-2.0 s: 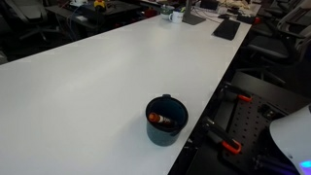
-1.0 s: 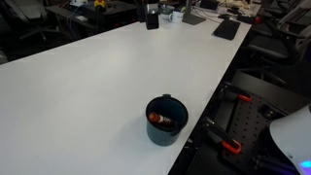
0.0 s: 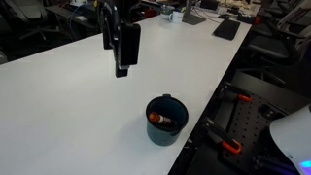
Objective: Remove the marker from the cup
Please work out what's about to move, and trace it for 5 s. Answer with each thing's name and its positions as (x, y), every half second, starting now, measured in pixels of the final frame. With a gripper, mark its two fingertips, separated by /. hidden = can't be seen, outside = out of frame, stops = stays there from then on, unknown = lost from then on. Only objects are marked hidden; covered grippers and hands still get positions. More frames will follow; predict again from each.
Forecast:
gripper: (108, 48)/(120, 73) (122, 70)/(139, 96) (126, 64)/(145, 86) (139, 73)/(163, 91) (137, 69)/(163, 86) (126, 72)/(154, 91) (121, 78)/(147, 98) (117, 100)/(143, 120) (123, 114)/(152, 134) (134, 118)/(165, 138) (134, 104)/(163, 126)

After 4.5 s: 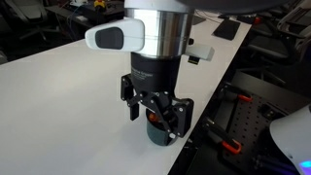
orange-capped marker: (163, 120) (163, 120) (163, 120) (163, 120) (163, 120) (163, 120) (163, 120) (163, 120) (162, 118) (159, 115) (155, 109)
dark teal cup: (166, 120) (166, 120) (166, 120) (166, 120) (166, 120) (166, 120) (166, 120) (166, 120) (166, 120) (163, 116) (161, 113)
gripper: (135, 117)/(166, 138) (134, 103)/(162, 125) (132, 95)/(160, 117) (134, 93)/(161, 114) (144, 89)/(170, 105) (147, 96)/(173, 109) (140, 100)/(169, 117) (136, 99)/(165, 119) (140, 107)/(159, 121) (144, 111)/(152, 116) (145, 111)/(151, 116)

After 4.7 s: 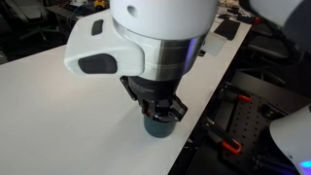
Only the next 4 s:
orange-capped marker: (157, 114) (153, 107) (149, 99) (148, 83) (153, 52) (166, 29) (176, 47) (181, 64) (186, 77)
gripper: (145, 111)/(151, 116) (145, 111)/(151, 116) (143, 101)/(148, 105) (132, 80)/(137, 85) (134, 38)/(138, 44) (157, 5)/(159, 9) (171, 30)/(172, 33) (172, 65)/(173, 68) (174, 76)/(175, 79)

